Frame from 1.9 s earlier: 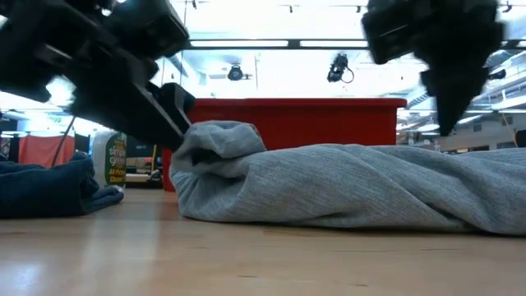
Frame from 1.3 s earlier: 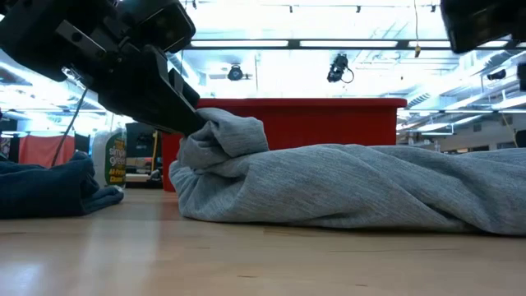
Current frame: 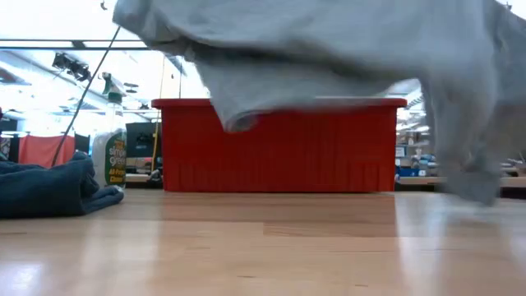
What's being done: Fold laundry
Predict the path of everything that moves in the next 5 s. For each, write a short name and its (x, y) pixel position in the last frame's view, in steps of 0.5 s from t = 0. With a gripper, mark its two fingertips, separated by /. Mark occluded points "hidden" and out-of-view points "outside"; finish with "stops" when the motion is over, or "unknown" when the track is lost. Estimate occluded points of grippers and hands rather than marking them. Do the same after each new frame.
gray t-shirt: (345, 58) (316, 76) (288, 95) (299, 96) (296, 103) (270, 136) (247, 218) (247, 218) (248, 217) (255, 214) (262, 210)
robot's left gripper: outside outside outside outside outside outside (132, 130)/(143, 116) (136, 191)/(148, 191) (157, 206)/(162, 206) (161, 204)/(161, 204) (176, 165)/(176, 165)
robot's right gripper: outside outside outside outside outside outside outside outside outside outside (504, 177)/(505, 178)

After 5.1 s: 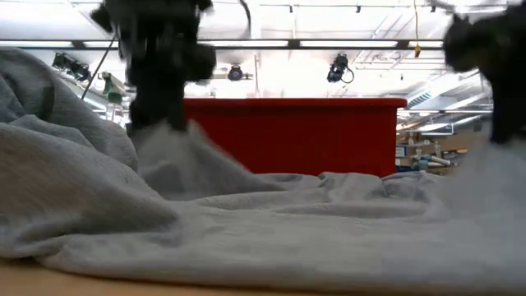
gray t-shirt: (263, 210) (300, 119) (300, 136) (292, 187) (292, 189) (292, 189) (292, 189) (319, 152) (309, 99) (300, 98) (300, 127)
robot's left gripper: (184, 132)/(184, 132) outside (130, 27)/(130, 27) (109, 83)/(109, 83) (107, 92)/(107, 92) (116, 94)/(116, 94) (130, 99)/(130, 99) (128, 52)/(128, 52) outside outside (126, 21)/(126, 21)
robot's right gripper: (496, 144)/(496, 144) (445, 2)/(445, 2) (523, 16)/(523, 16) outside outside outside outside (468, 13)/(469, 13) outside outside (490, 31)/(490, 31)

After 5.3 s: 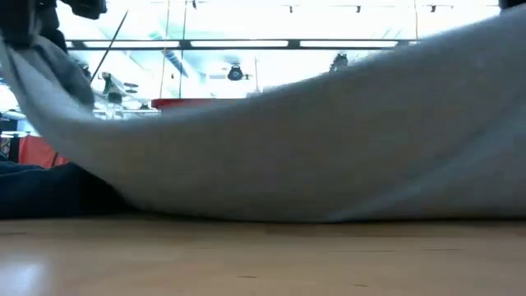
gray t-shirt: (300, 144) (314, 161) (323, 181) (332, 188) (327, 191) (322, 194) (334, 205) (350, 218) (367, 231) (376, 233) (375, 203)
robot's left gripper: (25, 47)/(25, 47) (145, 86)/(145, 86) (182, 125)/(182, 125) (171, 148)/(181, 145) (233, 125)/(243, 113) (214, 203)/(226, 196) (207, 199)/(210, 198) (203, 119)/(189, 103) (207, 71)/(68, 5) (437, 207)/outside (308, 249)/(306, 251)
robot's right gripper: outside outside (515, 126)/(515, 126) (503, 144)/(508, 147) (444, 102)/(454, 113) (484, 189)/(487, 189) outside outside/(524, 82) outside outside outside

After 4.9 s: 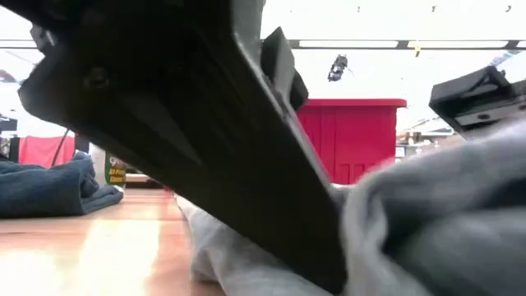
gray t-shirt: (382, 218) (348, 143) (303, 164) (284, 183) (284, 183) (284, 186) (283, 192) (283, 192) (281, 197) (329, 117) (316, 177)
robot's left gripper: (339, 274)/(338, 278) outside (227, 163)/(229, 163) (207, 136)/(223, 130) (144, 83)/(145, 69) (184, 74)/(192, 55) (194, 156)/(195, 143) (206, 194)/(202, 202) (191, 198)/(191, 198) (196, 30)/(196, 30) (229, 151)/(230, 151)
robot's right gripper: outside (516, 7)/(510, 11) (340, 159)/(339, 160) (300, 129)/(305, 139) (356, 102)/(339, 129) (264, 134)/(267, 144) (341, 140)/(327, 155) (372, 168)/(347, 166) (410, 221)/(401, 221) (437, 20)/(435, 23) (382, 172)/(382, 173)

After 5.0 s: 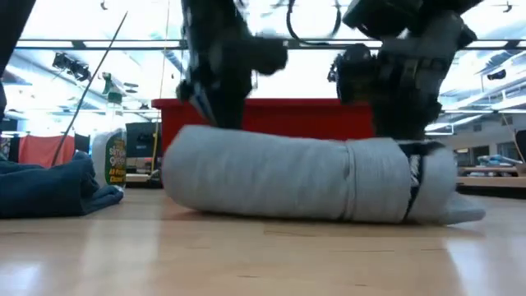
gray t-shirt: (316, 177) (318, 179) (320, 181) (319, 190) (337, 174) (324, 155) (291, 158) (259, 166) (221, 171) (201, 172) (191, 173)
robot's left gripper: (229, 151)/(230, 151) (247, 103)/(257, 97) (244, 140)/(248, 136) (230, 162)/(216, 167) (212, 219)/(202, 227) (255, 51)/(254, 50) (254, 110)/(254, 109) (235, 137)/(236, 137) (187, 137)/(188, 136) (149, 182)/(150, 182) (144, 186)/(145, 186)
robot's right gripper: (382, 172)/(382, 173) (350, 111)/(354, 124) (370, 92)/(354, 118) (408, 216)/(385, 212) (421, 230)/(420, 231) (395, 89)/(395, 92) (325, 121)/(329, 128) (323, 106)/(338, 118) (334, 125)/(349, 133) (331, 120)/(347, 131) (296, 68)/(305, 87)

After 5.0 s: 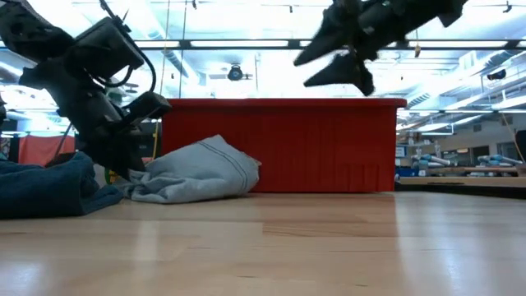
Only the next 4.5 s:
gray t-shirt: (191, 173) (194, 177) (197, 182) (362, 189) (425, 185) (454, 177) (460, 181) (472, 175) (481, 148) (481, 123)
robot's left gripper: (144, 186)/(145, 186) (148, 167)/(157, 155) (151, 113)/(159, 84) (156, 97)/(159, 68) (209, 99)/(217, 70) (302, 166)/(329, 132) (377, 221)/(395, 207) (471, 209)/(472, 208) (470, 189)/(471, 188) (443, 62)/(444, 61)
robot's right gripper: (296, 68)/(305, 87) (212, 105)/(223, 119) (184, 181)/(195, 188) (328, 191)/(329, 190) (435, 140)/(434, 143) (504, 51)/(497, 69) (505, 156)/(498, 163) (454, 125)/(443, 139) (461, 154)/(451, 163) (455, 187)/(450, 194)

